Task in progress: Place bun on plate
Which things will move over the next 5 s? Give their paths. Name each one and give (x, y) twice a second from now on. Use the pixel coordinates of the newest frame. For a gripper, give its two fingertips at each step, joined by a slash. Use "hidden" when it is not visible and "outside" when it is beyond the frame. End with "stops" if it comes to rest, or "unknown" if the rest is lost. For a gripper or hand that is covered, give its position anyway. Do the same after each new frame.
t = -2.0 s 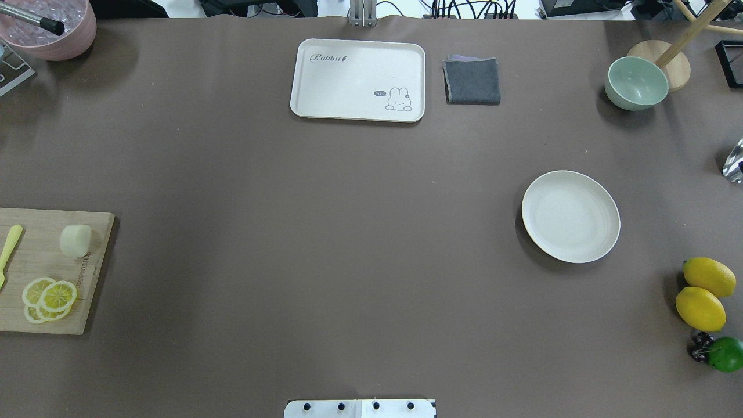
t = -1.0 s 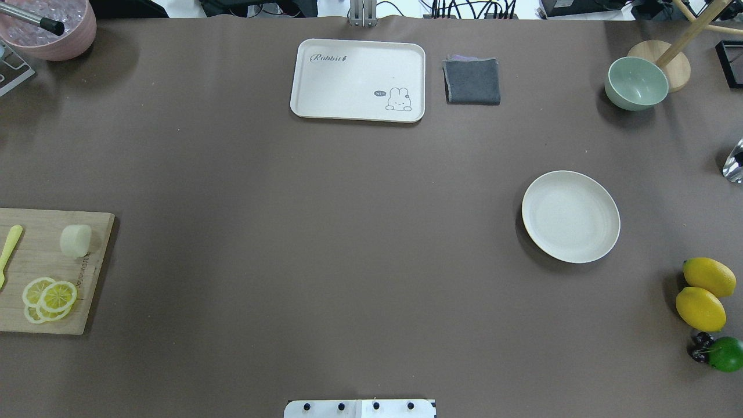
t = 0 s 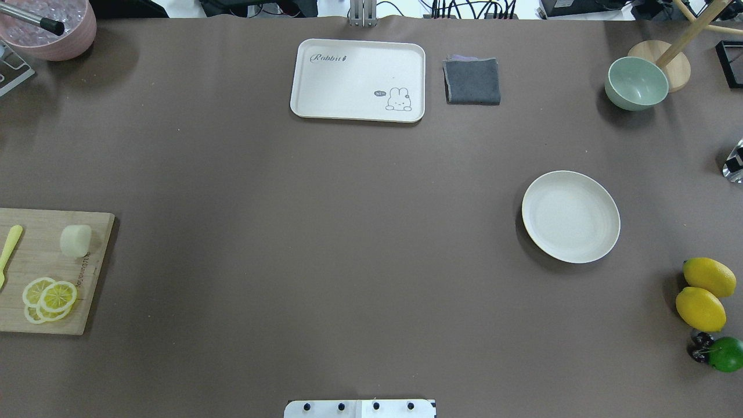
round white plate: (571, 217) (571, 217) (571, 217) (571, 217) (571, 217) (566, 217) (556, 218) (510, 221) (453, 226) (397, 230) (371, 236)
robot's left gripper: outside outside outside outside outside outside/(4, 172) outside/(16, 180) outside/(47, 196) (19, 209)/(67, 207) (44, 225)/(89, 223) (52, 233)/(91, 232)
robot's right gripper: (730, 167)/outside (709, 178)/outside (665, 194)/(705, 187) (632, 210)/(670, 205) (606, 213)/(640, 207) (597, 217)/(622, 214) (598, 216)/(602, 215) (544, 197)/(546, 198) (474, 210)/(476, 211) (434, 230)/(436, 231) (417, 242)/(419, 243)

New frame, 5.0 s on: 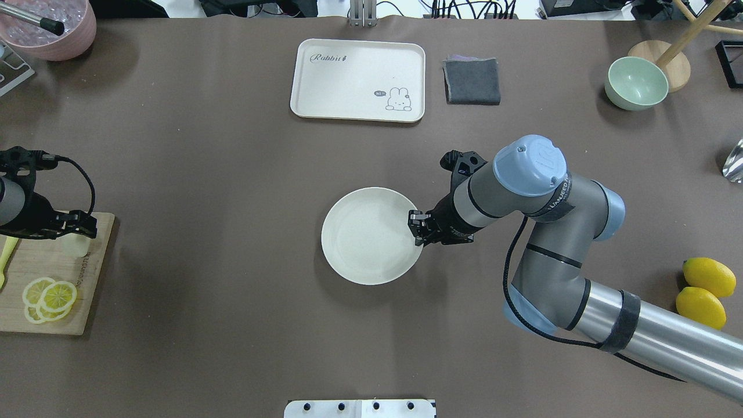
white steamed bun: (77, 240) (77, 240) (81, 239) (106, 236) (193, 233) (280, 229) (348, 232) (366, 245) stops
robot's left gripper: (51, 232)/(91, 231) (58, 238)/(91, 237) (73, 238)/(83, 237) (95, 228)/(102, 227) (193, 204)/(200, 202) (292, 213)/(299, 211) (344, 228)/(351, 226) (361, 243)/(370, 240) (357, 250)/(376, 245) (344, 244)/(386, 233) (268, 212)/(315, 205)
robot's right gripper: (417, 242)/(419, 242) (414, 245)/(416, 246) (402, 242)/(423, 247) (429, 203)/(470, 213) (527, 187)/(566, 190) (619, 200)/(655, 196) (646, 213)/(683, 208) (648, 214)/(685, 208) (648, 211)/(685, 206) (651, 205)/(688, 200) (669, 190)/(707, 187)

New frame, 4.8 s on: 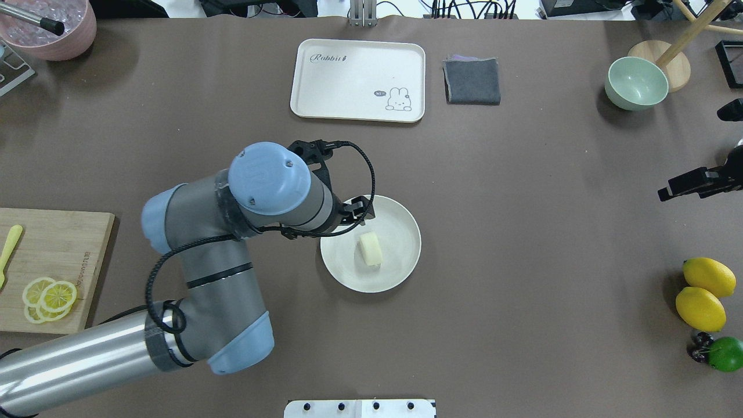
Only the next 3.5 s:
robot's left gripper: (314, 229)/(359, 219) (170, 172)/(221, 173) (21, 135)/(73, 144) outside outside stops
robot's right gripper: (661, 196)/(698, 193) (687, 180)/(725, 176) (709, 177)/outside (735, 176)/outside (741, 177)/outside stops

